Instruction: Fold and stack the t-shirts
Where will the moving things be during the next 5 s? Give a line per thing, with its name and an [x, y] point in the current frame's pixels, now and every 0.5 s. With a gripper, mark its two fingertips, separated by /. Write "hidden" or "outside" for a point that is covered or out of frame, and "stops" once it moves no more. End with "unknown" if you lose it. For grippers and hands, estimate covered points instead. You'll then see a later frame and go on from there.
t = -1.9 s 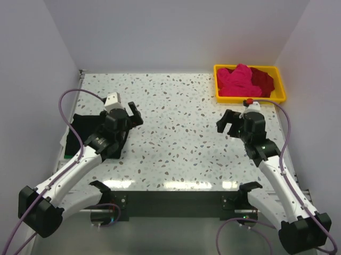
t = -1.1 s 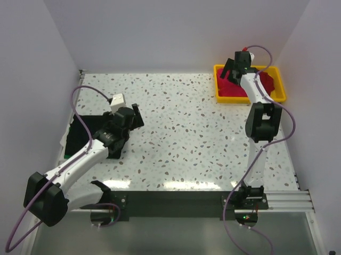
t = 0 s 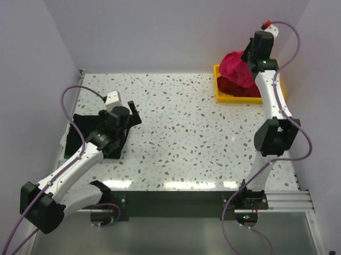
bright pink t-shirt: [238, 69] [223, 76] [181, 137] [172, 150] [172, 150] [172, 144] [177, 127] [196, 124] [202, 144] stops
robot's left gripper: [118, 119]/[136, 112] [114, 121]/[133, 114] [111, 127]/[128, 119] [125, 147]/[142, 142] [135, 149]/[146, 145] [142, 137]/[142, 137] [122, 100]/[122, 100] [100, 90]/[100, 90] [132, 112]/[149, 106] [127, 124]/[144, 118] [130, 129]/[147, 123]
robot's right gripper: [247, 52]/[247, 52] [213, 40]/[213, 40] [216, 121]/[230, 123] [208, 143]/[225, 143] [194, 151]/[206, 150] [201, 139]/[201, 139] [235, 101]/[235, 101] [294, 99]/[294, 99] [239, 89]/[255, 92] [213, 124]/[231, 126] [192, 154]/[208, 153]

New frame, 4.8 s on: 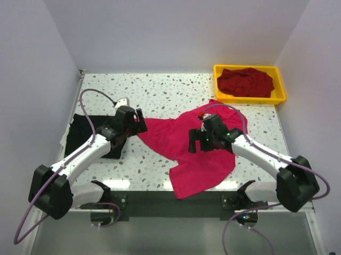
bright pink t-shirt: [199, 147] [206, 145] [213, 142] [217, 141] [217, 141] [217, 141] [217, 141] [213, 137] [203, 126] [199, 118] [199, 133]
robot's left gripper: [129, 130]/[145, 125] [131, 128]/[148, 123] [134, 136]/[151, 131] [141, 143]/[150, 140] [150, 147]/[151, 146] [147, 144]/[147, 144] [146, 145]/[146, 145] [146, 143]/[146, 143] [139, 104]/[139, 104] [108, 76]/[108, 76] [86, 75]/[86, 75]
robot's right gripper: [189, 150]/[205, 147] [204, 143]/[220, 146] [225, 131]/[241, 137] [218, 134]/[236, 138] [223, 149]/[242, 153] [206, 176]/[224, 175] [207, 183]/[218, 183] [215, 180]/[215, 180] [239, 110]/[239, 110] [295, 77]/[295, 77] [307, 76]/[307, 76]

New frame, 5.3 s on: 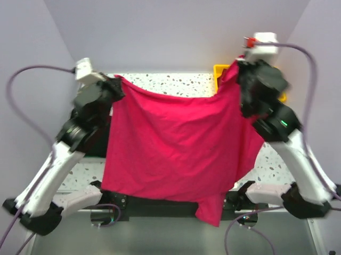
bright pink t-shirt: [181, 145] [189, 147] [189, 146] [188, 151] [188, 153] [188, 155] [188, 155] [188, 154] [193, 147] [197, 139] [197, 139]
robot's left gripper: [119, 78]/[119, 78] [139, 104]/[139, 104] [138, 107]/[138, 107] [135, 118]/[135, 118] [133, 127]/[133, 127] [131, 138]/[131, 137] [132, 128]/[149, 122] [139, 123]/[155, 118] [140, 117]/[154, 111] [145, 109]/[160, 103] [137, 114]/[153, 108]
robot's right gripper: [250, 57]/[250, 57] [217, 91]/[217, 91] [220, 95]/[220, 95] [229, 127]/[229, 127] [230, 140]/[230, 140] [230, 157]/[234, 158] [217, 145]/[236, 148] [215, 130]/[231, 135] [222, 121]/[238, 127] [224, 115]/[240, 119] [213, 120]/[231, 122]

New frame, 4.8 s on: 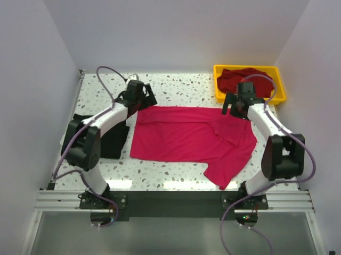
bright pink t-shirt: [197, 139] [197, 139] [197, 139] [197, 139] [197, 138] [197, 138] [196, 136] [194, 130] [194, 127] stops
robot's left gripper: [140, 107]/[156, 100] [128, 150]/[145, 144] [128, 159]/[140, 152] [133, 156]/[133, 156] [132, 154]/[132, 154] [132, 154]/[132, 154] [133, 148]/[133, 148] [134, 135]/[134, 135] [137, 123]/[137, 123] [129, 121]/[143, 112] [136, 114]/[151, 106]
robot's right gripper: [225, 113]/[242, 117] [201, 150]/[219, 147] [206, 163]/[225, 161] [206, 182]/[224, 179] [213, 189]/[224, 187] [222, 186]/[222, 186] [226, 164]/[226, 164] [230, 140]/[230, 140] [231, 120]/[231, 120] [217, 112]/[230, 113] [213, 127]/[231, 130]

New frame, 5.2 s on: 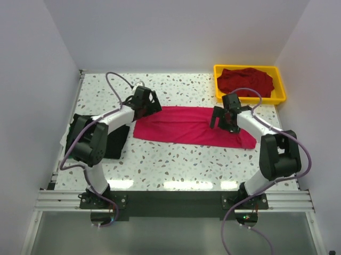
bright pink t-shirt: [194, 126] [194, 126] [194, 127] [188, 133] [178, 136] [175, 136] [178, 134] stops
robot's left gripper: [145, 114]/[160, 108] [146, 114]/[161, 108] [143, 119]/[158, 114] [141, 146]/[157, 141] [145, 166]/[160, 160] [164, 178]/[179, 175] [173, 179]/[189, 179] [174, 167]/[191, 169] [145, 169]/[163, 168] [145, 180]/[157, 179] [153, 183]/[157, 182]
robot's right gripper: [212, 127]/[229, 132] [215, 119]/[231, 124] [217, 120]/[233, 125] [204, 123]/[220, 124] [179, 113]/[194, 110] [171, 104]/[184, 98] [166, 101]/[177, 93] [165, 93]/[176, 85] [187, 111]/[204, 109] [194, 175]/[209, 174] [189, 185]/[201, 186]

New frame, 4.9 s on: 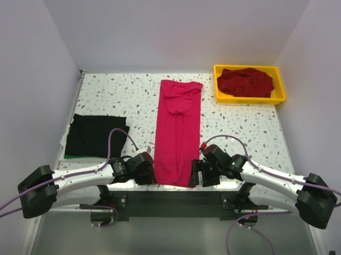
bright pink t-shirt: [178, 133] [178, 135] [179, 137] [180, 133] [180, 123] [180, 119] stops
robot's left gripper: [152, 183]/[157, 182] [157, 182]/[157, 182] [157, 190]/[157, 190] [164, 171]/[164, 171] [163, 139]/[163, 139] [162, 126]/[162, 126] [154, 122]/[168, 118] [144, 134]/[160, 129] [135, 146]/[151, 140] [139, 147]/[154, 142] [153, 147]/[164, 145]
robot's right gripper: [189, 185]/[202, 186] [193, 186]/[194, 186] [200, 191]/[200, 191] [198, 171]/[198, 171] [196, 139]/[196, 139] [196, 126]/[196, 126] [192, 118]/[200, 119] [183, 125]/[199, 123] [176, 119]/[192, 114] [183, 112]/[200, 113] [192, 147]/[206, 150]

